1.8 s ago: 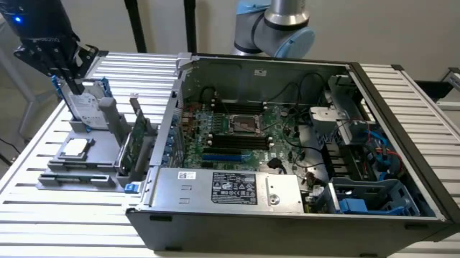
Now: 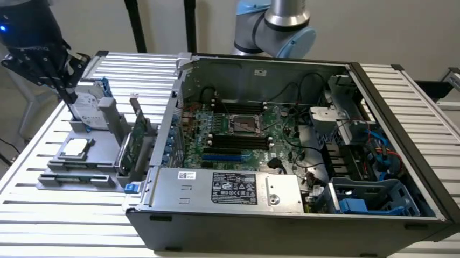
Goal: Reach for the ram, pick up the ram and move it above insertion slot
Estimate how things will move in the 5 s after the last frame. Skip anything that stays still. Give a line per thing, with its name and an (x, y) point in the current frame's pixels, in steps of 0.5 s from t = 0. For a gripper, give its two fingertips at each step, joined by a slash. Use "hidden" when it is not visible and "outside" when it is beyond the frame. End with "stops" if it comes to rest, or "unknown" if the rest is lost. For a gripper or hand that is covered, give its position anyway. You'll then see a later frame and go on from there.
gripper: (73, 101)/(73, 101) (67, 106)/(67, 106) (63, 111)/(62, 111) (59, 116)/(58, 116) (56, 120)/(55, 120) stops

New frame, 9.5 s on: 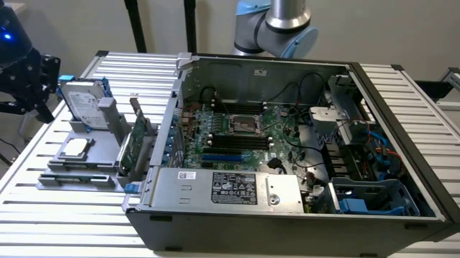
gripper: (49, 121)/(48, 121) (48, 121)/(48, 121) (49, 121)/(48, 121) (50, 121)/(49, 122) (51, 122)/(51, 122) (52, 123)/(52, 123) (54, 122)/(51, 127) (57, 122)/(50, 134) (59, 127)/(52, 139) (60, 131)/(54, 143) (62, 135)/(56, 147)

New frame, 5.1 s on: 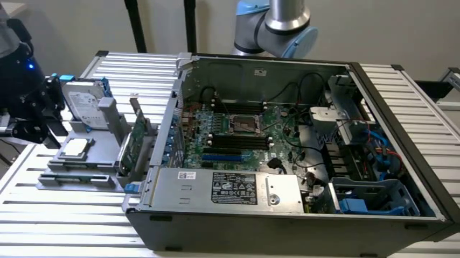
gripper: (63, 136)/(56, 148) (65, 140)/(58, 152) (67, 144)/(60, 156) (68, 148)/(62, 160) (70, 151)/(64, 163) (71, 155)/(66, 167) (73, 158)/(67, 170) (75, 161)/(69, 173) (76, 164)/(71, 176) (78, 167)/(72, 178) (79, 169)/(74, 181)

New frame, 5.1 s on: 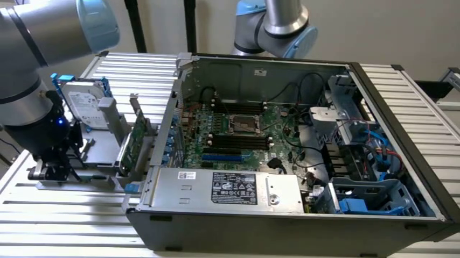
green RAM stick: (75, 178) (75, 178) (75, 178) (75, 178) (75, 178) (75, 178) (75, 178) (74, 177) (71, 173) (68, 167) (64, 161)
gripper: (80, 170)/(75, 181) (81, 172)/(76, 184) (82, 173)/(77, 185) (82, 174)/(77, 186) (81, 177)/(78, 183) (80, 179)/(79, 181) (80, 179)/(79, 181) (79, 179)/(79, 180) (77, 175)/(76, 177) (72, 169)/(72, 171) (68, 163)/(67, 164)

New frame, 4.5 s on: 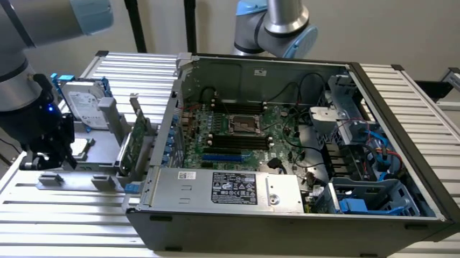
green RAM stick: (68, 167) (64, 161) (60, 155) (64, 147) (70, 138) (76, 129) (85, 120) (94, 112) (109, 109) (123, 106) (137, 104)
gripper: (72, 169)/(72, 171) (68, 163)/(67, 164) (65, 155)/(64, 157) (68, 148)/(67, 149) (75, 139)/(74, 141) (83, 130)/(83, 132) (93, 121)/(92, 122) (104, 112)/(103, 113) (117, 107)/(117, 108) (132, 104)/(132, 105) (147, 102)/(147, 103)

